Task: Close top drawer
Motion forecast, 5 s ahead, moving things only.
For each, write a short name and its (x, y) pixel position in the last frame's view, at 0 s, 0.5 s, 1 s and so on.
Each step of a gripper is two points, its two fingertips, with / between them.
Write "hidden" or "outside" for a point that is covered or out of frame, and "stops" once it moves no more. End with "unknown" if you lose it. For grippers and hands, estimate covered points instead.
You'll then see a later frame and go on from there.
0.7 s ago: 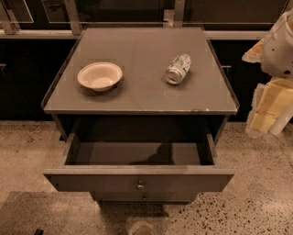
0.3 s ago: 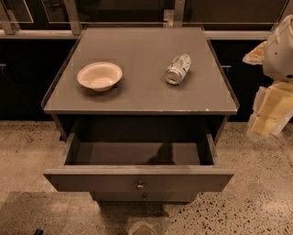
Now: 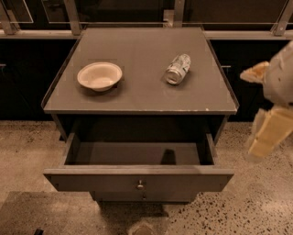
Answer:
gray top drawer: (139, 156) (139, 156) (139, 156) (139, 156) (139, 156) (139, 156) (140, 154) (140, 150) (140, 146) (140, 142) (141, 138)
robot gripper: (241, 76)/(251, 157) (229, 123)/(230, 198) (213, 163)/(207, 224) (198, 192)/(192, 230) (194, 201)/(192, 218) (191, 201)/(191, 206) (186, 185)/(186, 190) (184, 181)/(184, 185) (181, 171)/(181, 174) (179, 161)/(179, 164) (175, 151)/(175, 154)

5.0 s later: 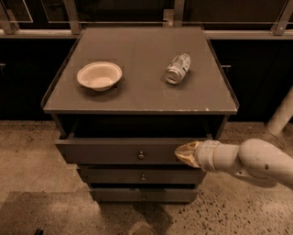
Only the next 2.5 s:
robot gripper: (175, 151)/(175, 154) (173, 145)/(173, 148) (172, 142)/(172, 145) (171, 142)/(172, 144) (172, 142)/(173, 145) (174, 142)/(174, 145)

